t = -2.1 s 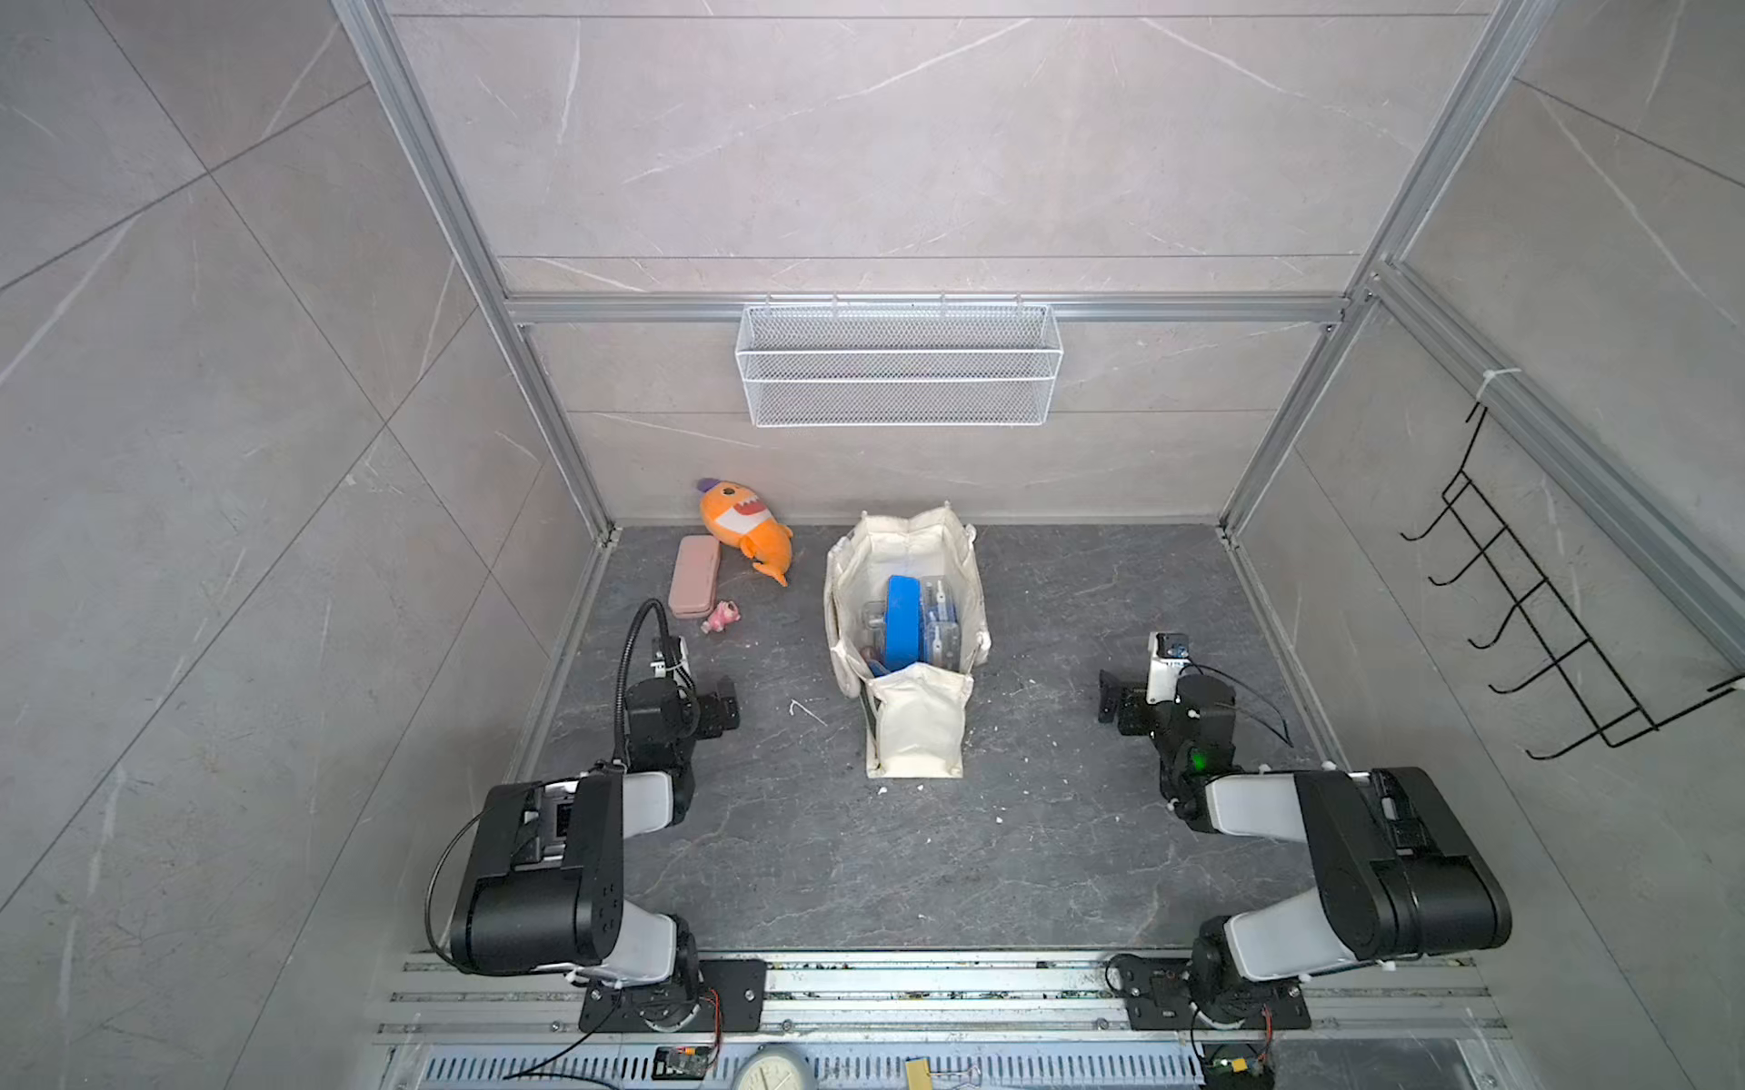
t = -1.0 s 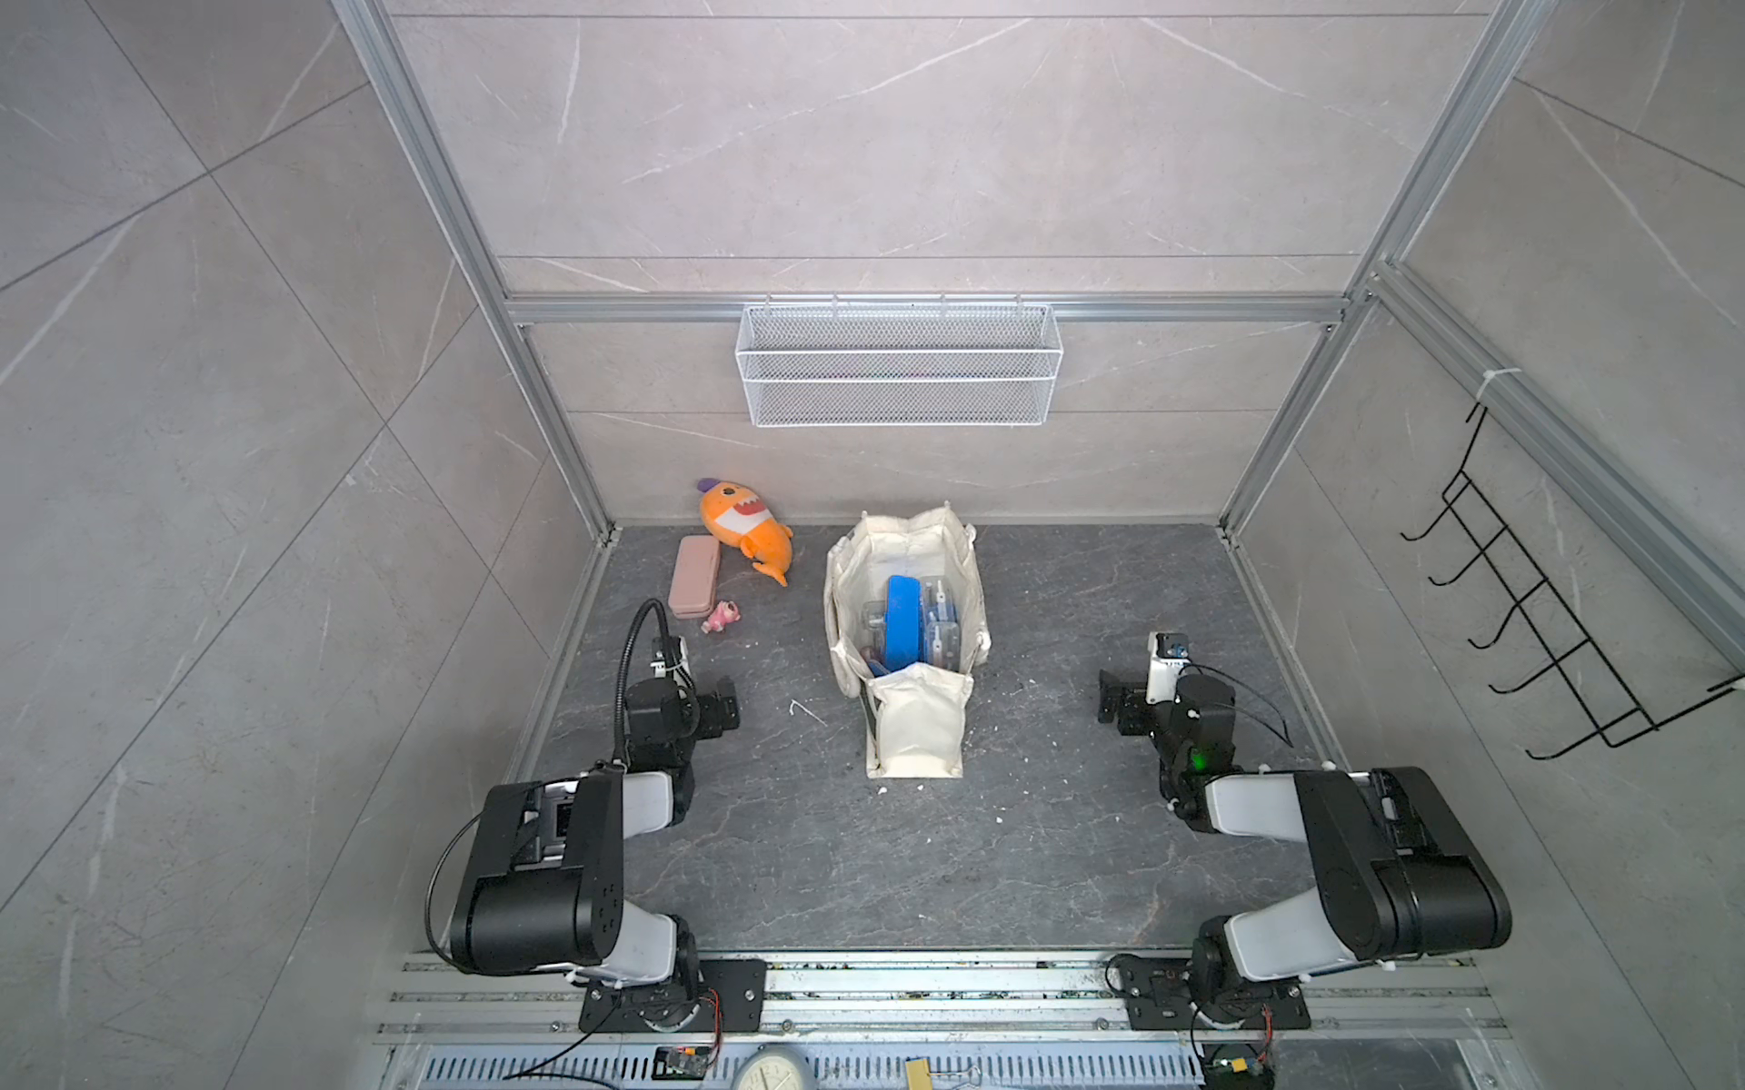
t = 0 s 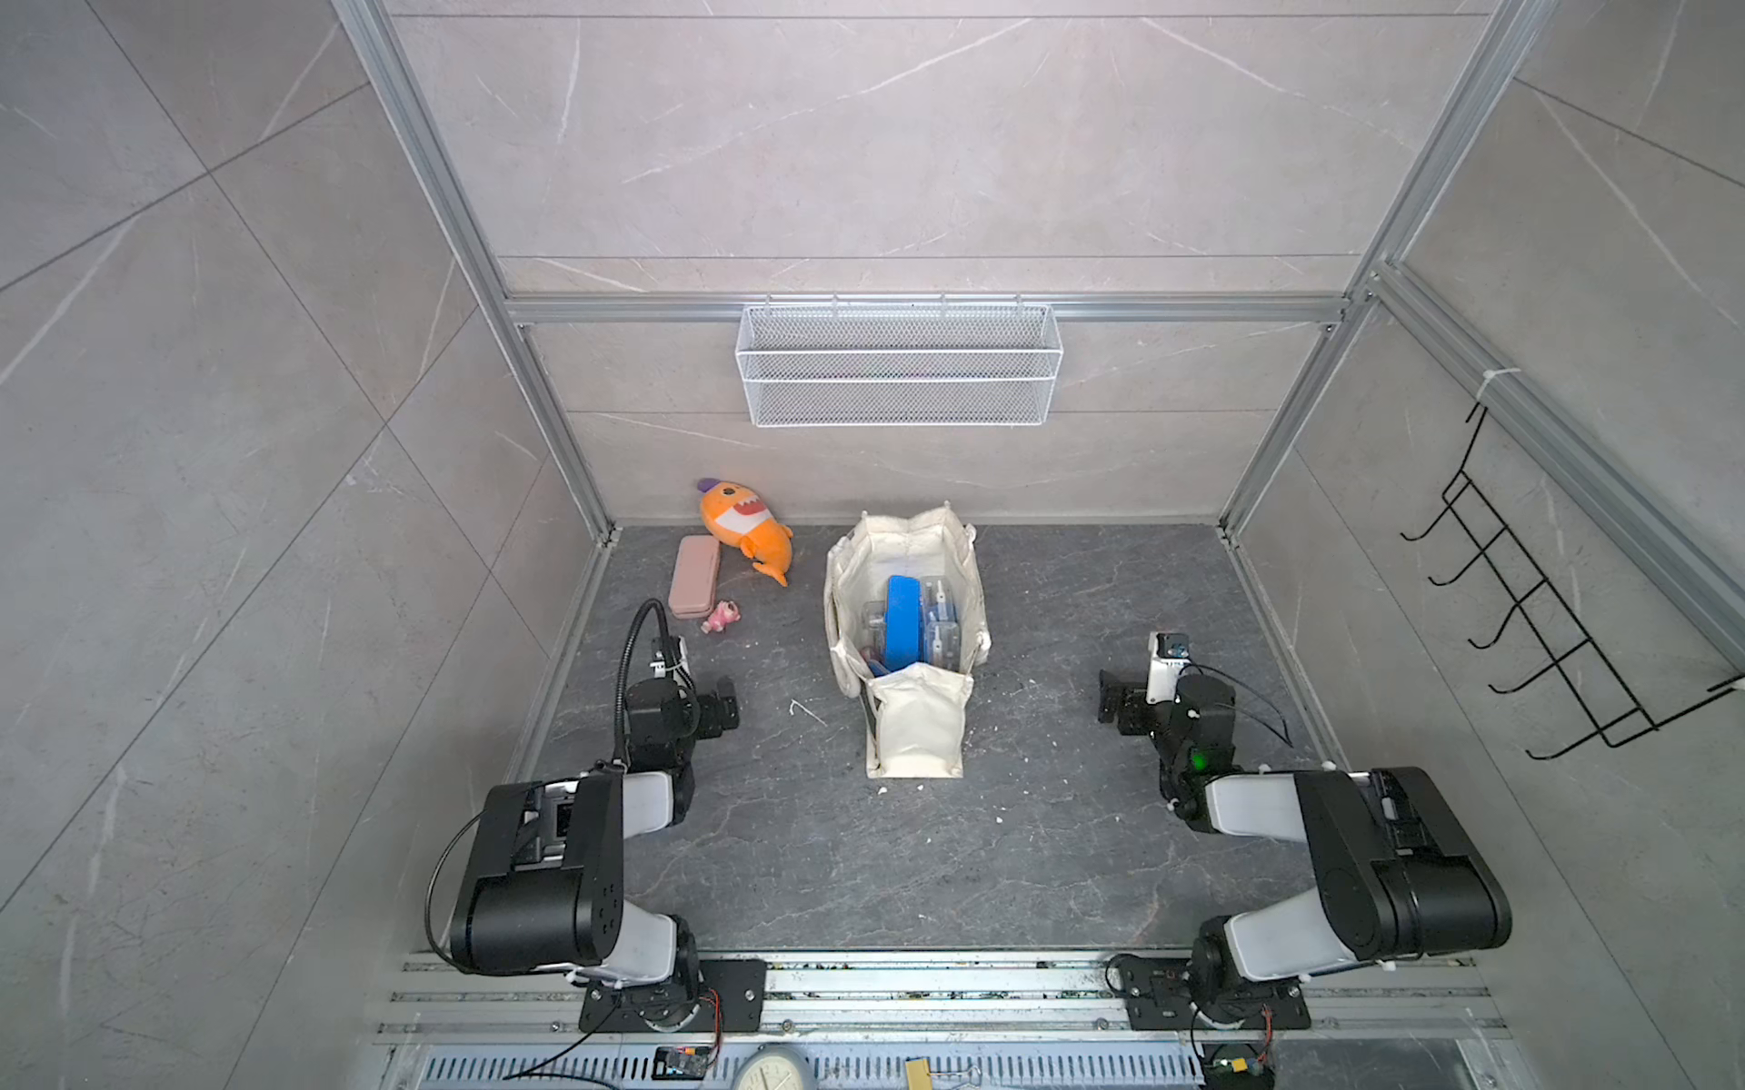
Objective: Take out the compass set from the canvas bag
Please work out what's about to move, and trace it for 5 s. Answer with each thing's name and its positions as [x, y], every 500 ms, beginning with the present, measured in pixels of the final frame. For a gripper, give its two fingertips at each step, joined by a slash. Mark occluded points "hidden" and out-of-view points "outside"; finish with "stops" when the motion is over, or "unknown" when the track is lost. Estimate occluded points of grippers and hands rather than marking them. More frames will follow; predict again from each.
cream canvas bag: [908, 640] [908, 640] [908, 640] [908, 640] [908, 640] [908, 640] [908, 640] [913, 635] [875, 658] [880, 705] [887, 722]
clear case with pink compass: [943, 624] [943, 624] [943, 624] [943, 624] [943, 624] [943, 624] [943, 624] [946, 629] [915, 670] [903, 721] [909, 743]
clear case with silver compass: [933, 624] [933, 624] [933, 624] [933, 624] [933, 624] [933, 624] [933, 624] [935, 624] [910, 652] [913, 692] [920, 708]
rounded blue case: [903, 621] [903, 621] [903, 621] [903, 621] [903, 621] [903, 621] [903, 621] [905, 616] [885, 631] [891, 663] [903, 674]
robot's left gripper: [660, 688]/[724, 681] [625, 662]/[689, 636] [589, 614]/[655, 572] [648, 584]/[690, 551] [768, 627]/[799, 600] [810, 619]/[845, 598] [827, 619]/[855, 604] [865, 588]/[866, 588] [862, 570]/[863, 569] [879, 629]/[880, 629] [902, 649]/[903, 649]
robot's right gripper: [1102, 674]/[1165, 674] [1135, 611]/[1205, 624] [1176, 587]/[1241, 624] [1151, 539]/[1181, 581] [1075, 569]/[1103, 600] [988, 589]/[1028, 607] [939, 595]/[977, 601] [957, 610]/[960, 611] [940, 684]/[943, 684] [937, 731]/[967, 739] [989, 720]/[1022, 730]

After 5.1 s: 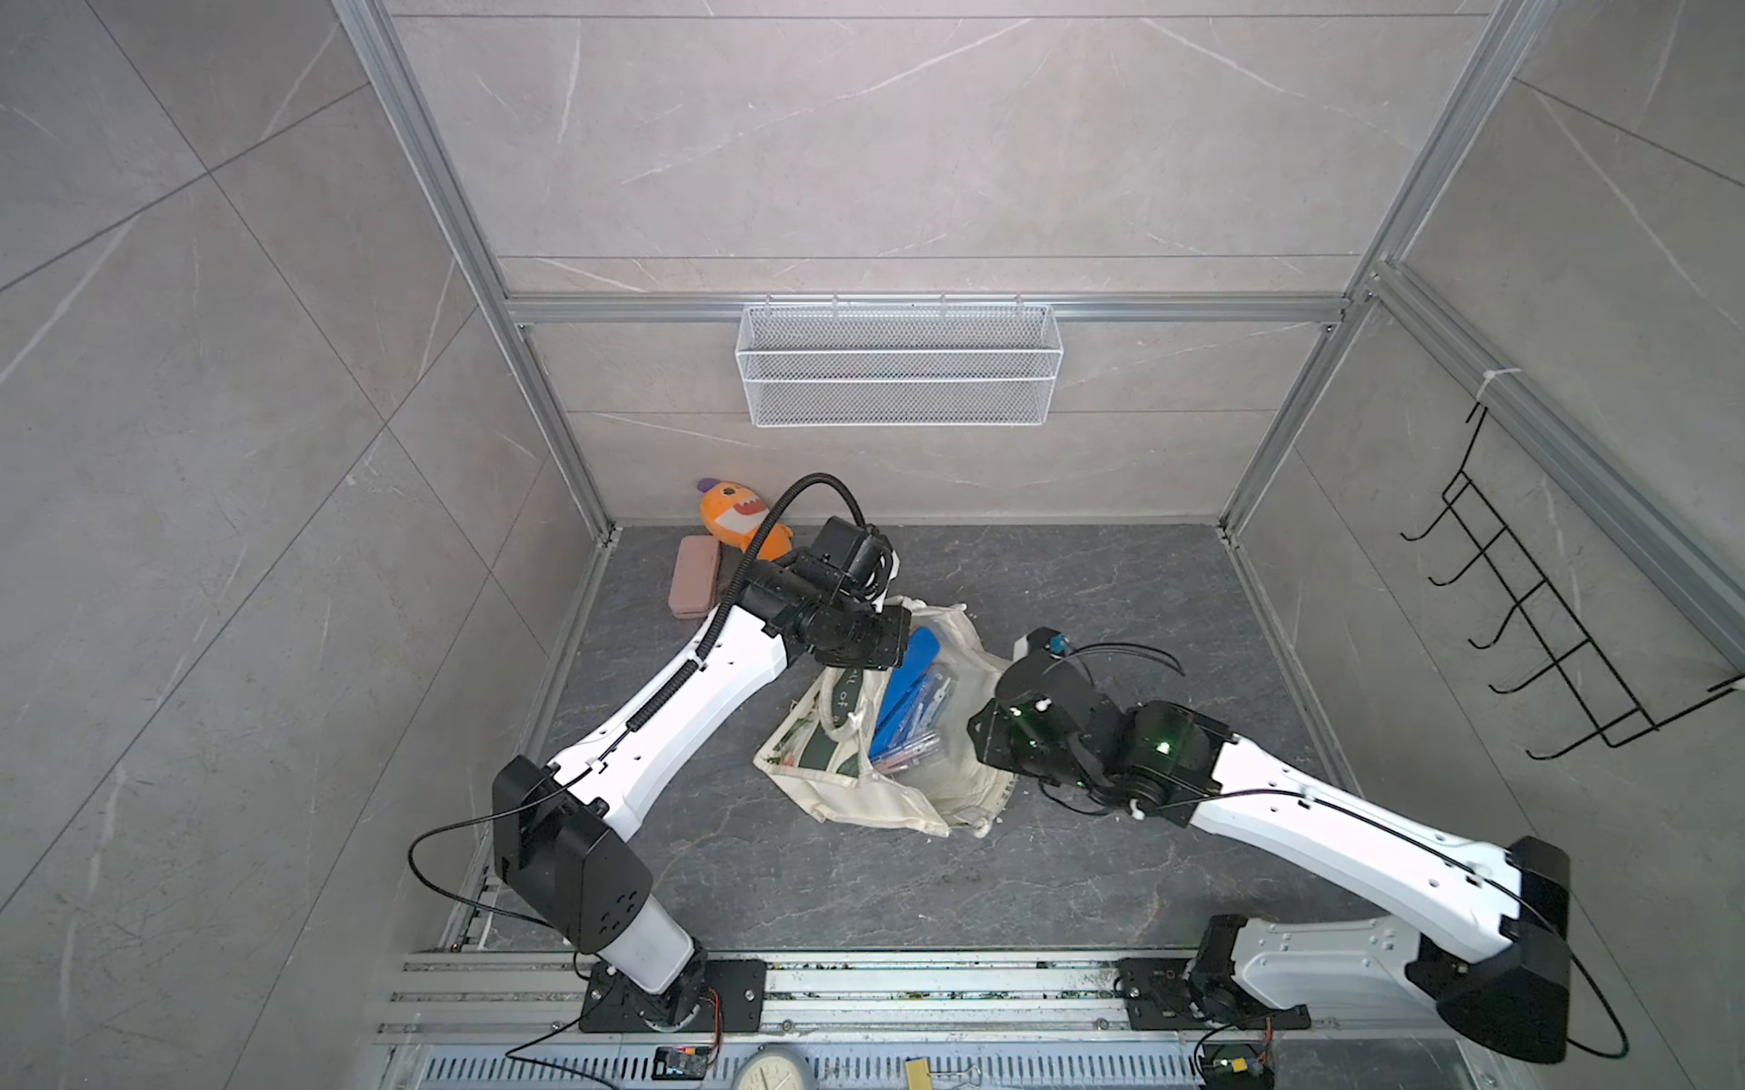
robot's right gripper: [970, 725]/[994, 731] [914, 759]/[951, 770] [905, 736]/[950, 761] [896, 731]/[939, 760] [899, 730]/[919, 742] [901, 704]/[914, 713] [907, 716]/[943, 739] [903, 725]/[944, 755] [899, 728]/[923, 745] [909, 712]/[934, 728] [927, 708]/[953, 723]

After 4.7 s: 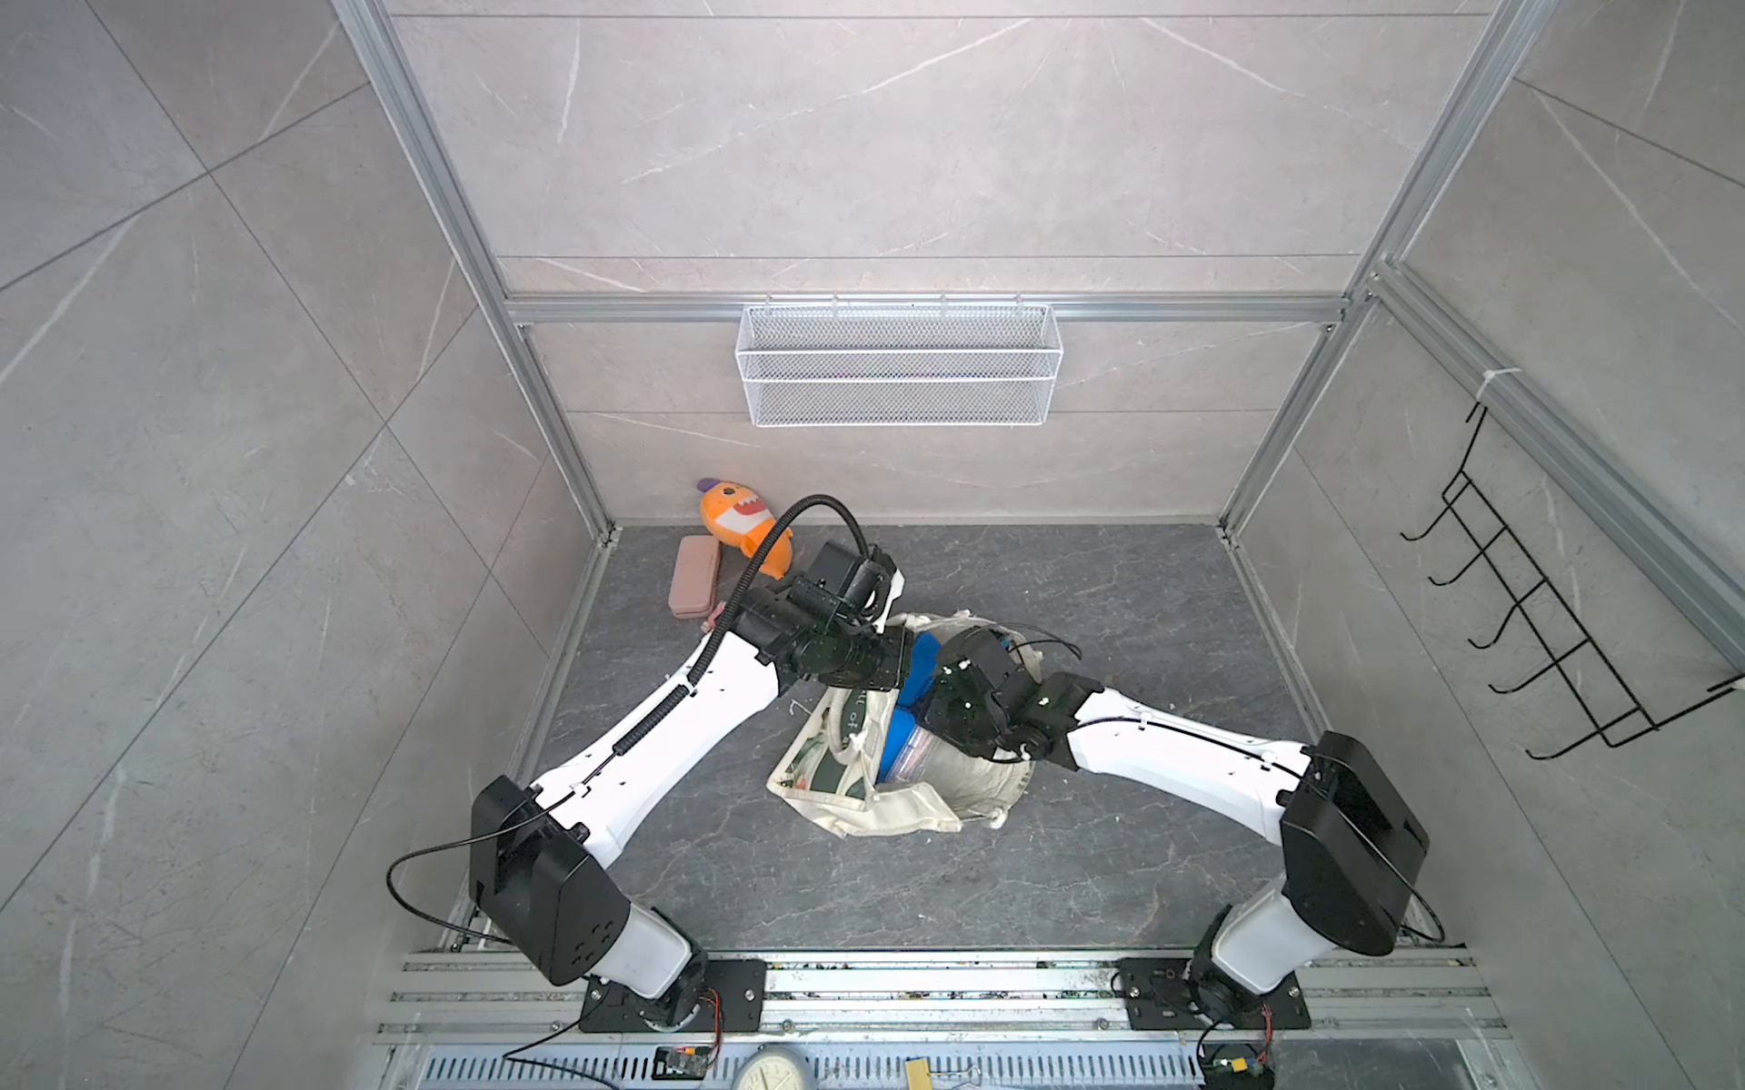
cream canvas bag: [908, 730] [930, 725] [941, 738] [864, 733] stops
clear case with pink compass: [919, 744] [949, 749] [916, 728] [911, 692] [982, 689] [1037, 693] [1093, 697] [1101, 687] [1099, 692] [1099, 692] hidden
flat blue case: [894, 744] [911, 741] [938, 755] [856, 738] [862, 774] stops
clear case with silver compass: hidden hidden [957, 752] [881, 736] stops
rounded blue case: [916, 679] [933, 687] hidden [875, 689] stops
robot's left gripper: [910, 669]/[910, 669] [912, 670]/[913, 670] [900, 662]/[901, 662] [881, 627]/[882, 627] [885, 627]/[886, 627] [884, 631]/[885, 631] [889, 638]/[890, 638] stops
robot's right gripper: [915, 707]/[941, 723] [936, 706]/[963, 721] [909, 679]/[936, 689] [904, 641]/[931, 651] [970, 632]/[999, 639] [1054, 636]/[1087, 645] [1091, 675]/[1122, 682] [1092, 666]/[1121, 671] [1082, 669]/[1126, 678] [1094, 626]/[1138, 643] [1007, 665]/[1035, 677]

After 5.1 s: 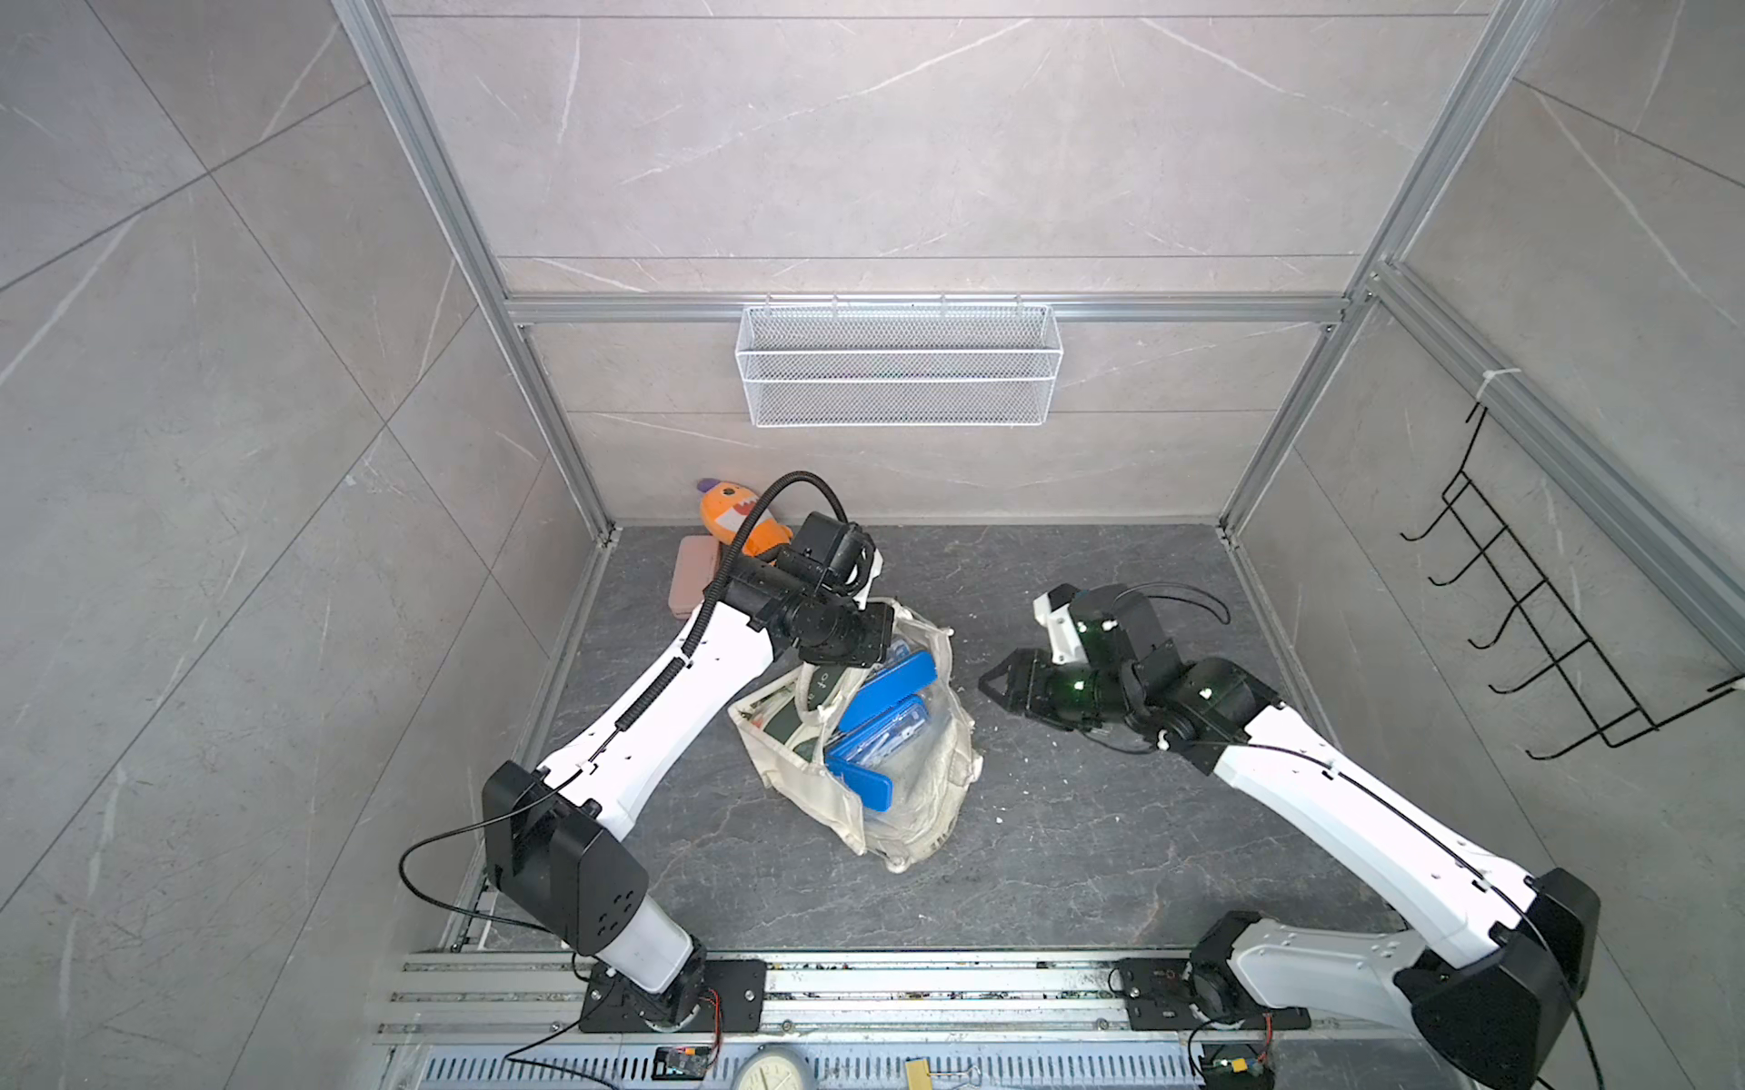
flat blue case: [856, 782] [856, 782] [856, 782] [856, 780] [856, 775] [858, 769] [866, 761] [909, 755] [978, 740] [1019, 694] [1032, 663]
robot's right gripper: [981, 682]/[1009, 693] [879, 782]/[910, 779] [879, 778]/[916, 775] [862, 780]/[899, 770] [851, 786]/[884, 775] [852, 793]/[872, 786] [864, 778]/[874, 774] [929, 781]/[940, 777] [1002, 769]/[1014, 765] [1034, 727]/[1046, 726] [1049, 689]/[1061, 688]

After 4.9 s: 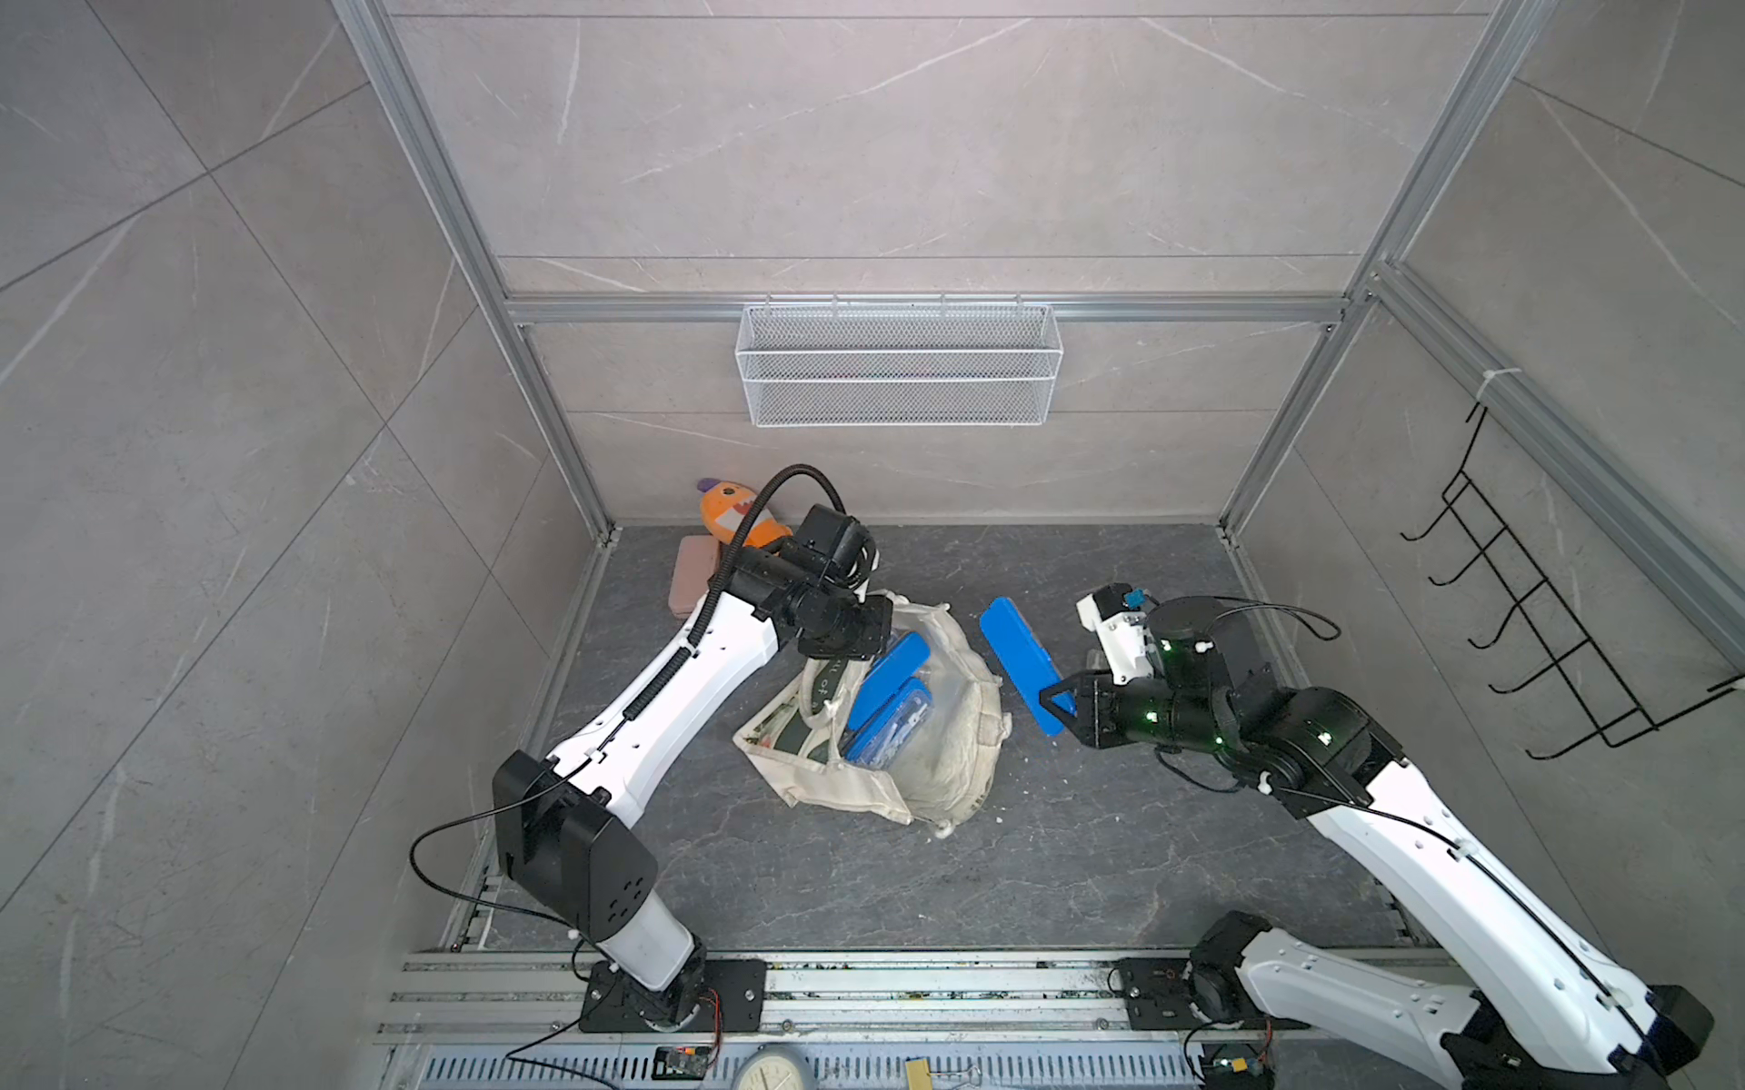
robot's right gripper: [1039, 698]/[1051, 696] [1070, 656]/[1082, 660] [1052, 665]/[1062, 671] [1046, 666]/[1058, 676] [1054, 654]/[1077, 670] [1038, 658]/[1062, 670] [1000, 694]/[1024, 700] [933, 744]/[961, 748] [892, 722]/[927, 740] [884, 712]/[922, 738] [878, 715]/[912, 743]

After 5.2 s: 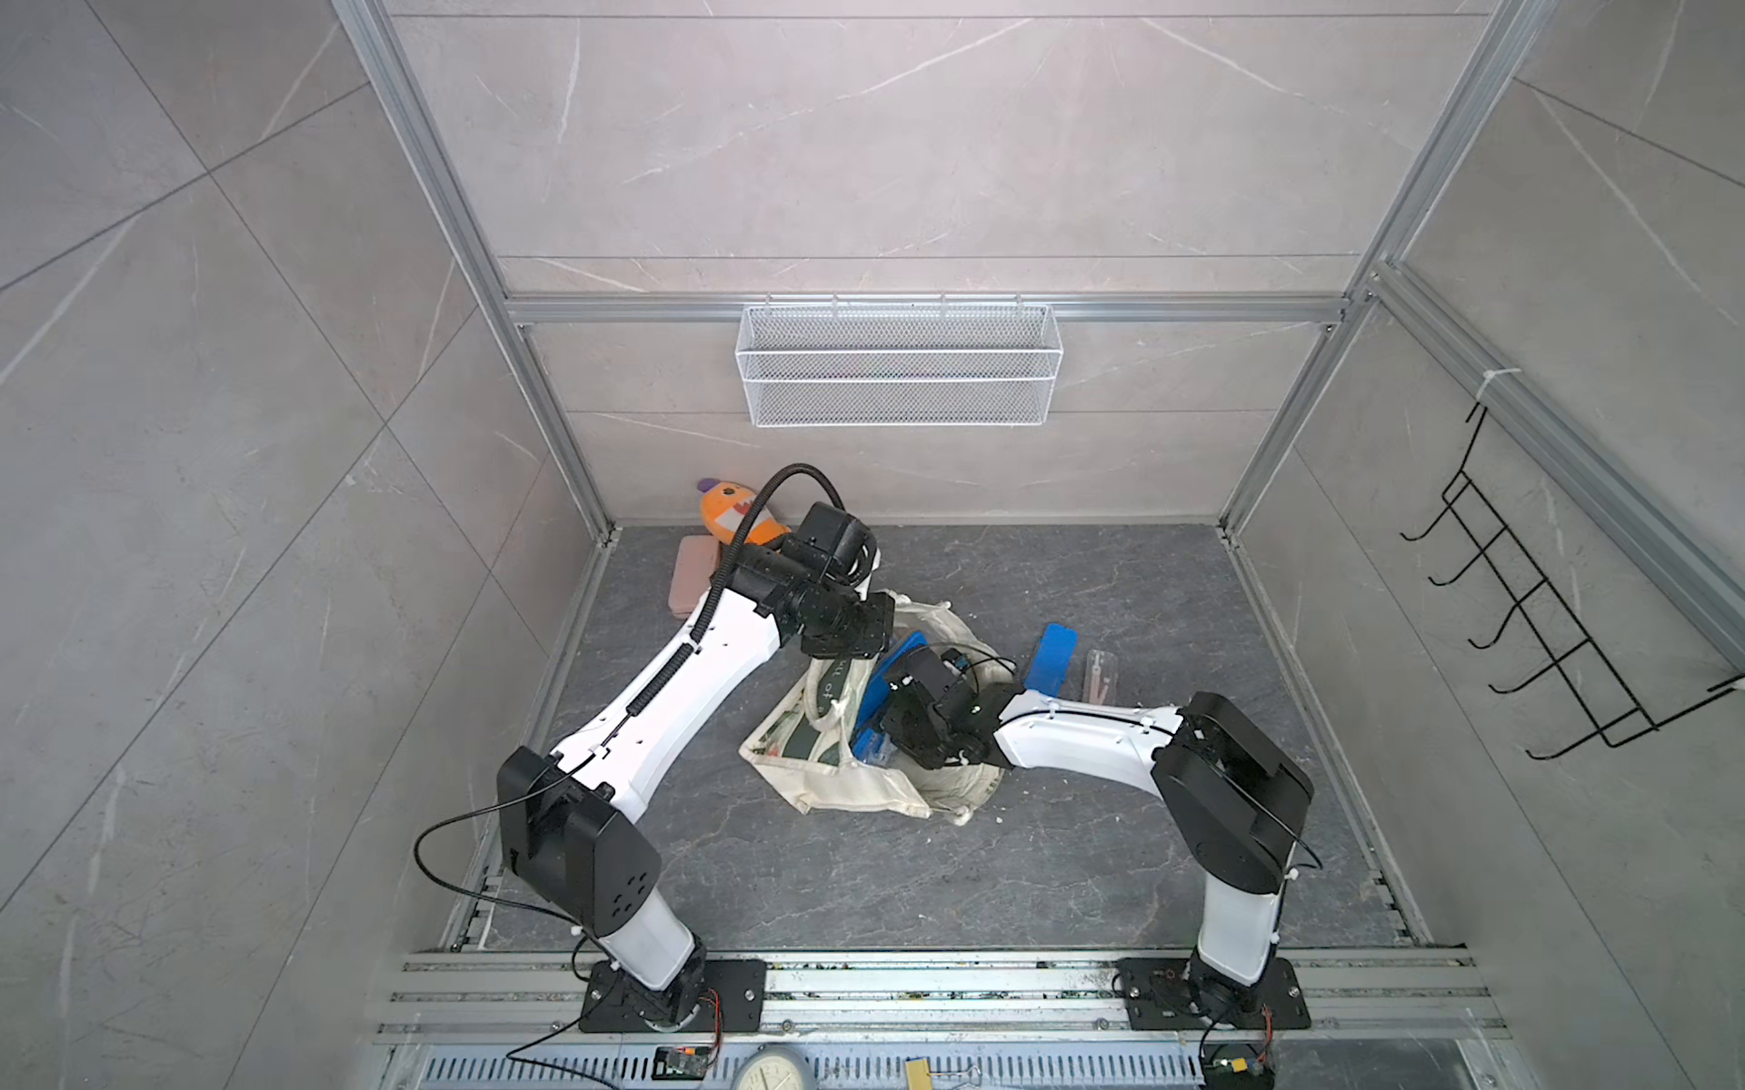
clear case with silver compass: [900, 725] [891, 713] [888, 701] [917, 693] [970, 681] [1060, 668] [1124, 685] [1150, 701] [1142, 689] [1142, 695] hidden
robot's right gripper: [873, 714]/[904, 738] [868, 705]/[893, 720] [873, 686]/[899, 698] [896, 681]/[924, 691] [940, 671]/[971, 678] [1042, 643]/[1075, 652] [1110, 686]/[1143, 696] [1133, 692]/[1164, 703] [1126, 682]/[1162, 693] [1120, 632]/[1160, 650] [1034, 701]/[1066, 712]

